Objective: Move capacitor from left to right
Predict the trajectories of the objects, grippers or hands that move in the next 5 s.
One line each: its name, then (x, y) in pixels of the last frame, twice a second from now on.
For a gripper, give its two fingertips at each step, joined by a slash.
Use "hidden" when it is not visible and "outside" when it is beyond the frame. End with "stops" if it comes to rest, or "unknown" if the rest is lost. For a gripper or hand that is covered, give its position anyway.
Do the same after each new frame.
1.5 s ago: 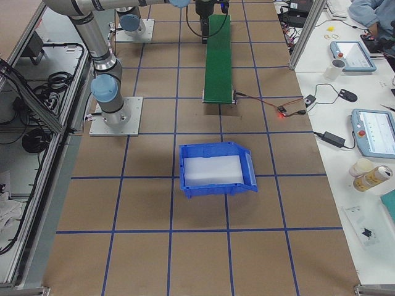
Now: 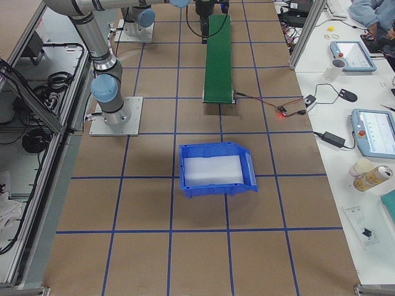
robot's left gripper: outside outside outside outside outside/(195, 0) outside/(195, 1) outside/(195, 1) outside/(195, 2) outside outside outside

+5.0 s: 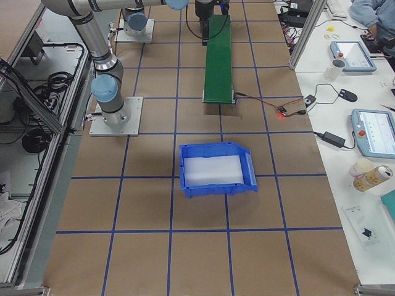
small dark capacitor: hidden hidden hidden (220, 17) (220, 21) (220, 25) hidden hidden hidden hidden hidden
robot's left gripper: outside (221, 5)/(220, 8) (220, 14)/(220, 16) (219, 15)/(219, 18) (215, 9)/(215, 15) outside/(208, 1) outside outside stops
robot's right gripper: (203, 34)/(205, 46) (203, 34)/(205, 46) (203, 34)/(205, 46) (203, 34)/(205, 46) (203, 34)/(205, 46) (205, 36)/(208, 48) (219, 55)/(222, 67) (220, 66)/(222, 78) (219, 69)/(219, 82) (219, 71)/(218, 85) (218, 73)/(219, 87)

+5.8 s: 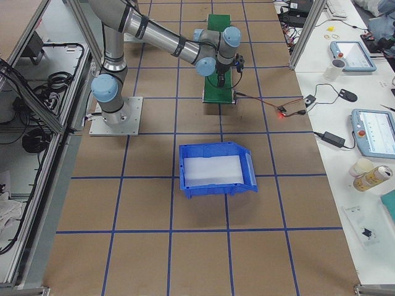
small dark capacitor: hidden hidden hidden hidden hidden (218, 77) (218, 84) (226, 90) (233, 96) (228, 129) (224, 162)
robot's right gripper: (218, 74)/(218, 87) (217, 73)/(218, 87) (218, 73)/(219, 86) (220, 70)/(220, 84) (219, 68)/(220, 81) (218, 71)/(219, 83) (218, 77)/(219, 88) (220, 85)/(221, 89) (233, 95)/(234, 99) (234, 125)/(237, 130) (224, 159)/(227, 165)

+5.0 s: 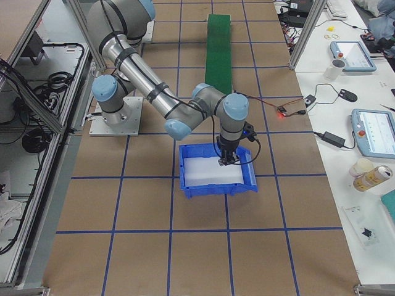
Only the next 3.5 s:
small dark capacitor: (224, 162) (222, 166) (219, 170) stops
robot's right gripper: (224, 159)/(227, 165) (219, 167)/(222, 172) (220, 154)/(229, 167) (220, 96)/(230, 108) (210, 54)/(216, 66) (206, 39)/(209, 50) stops

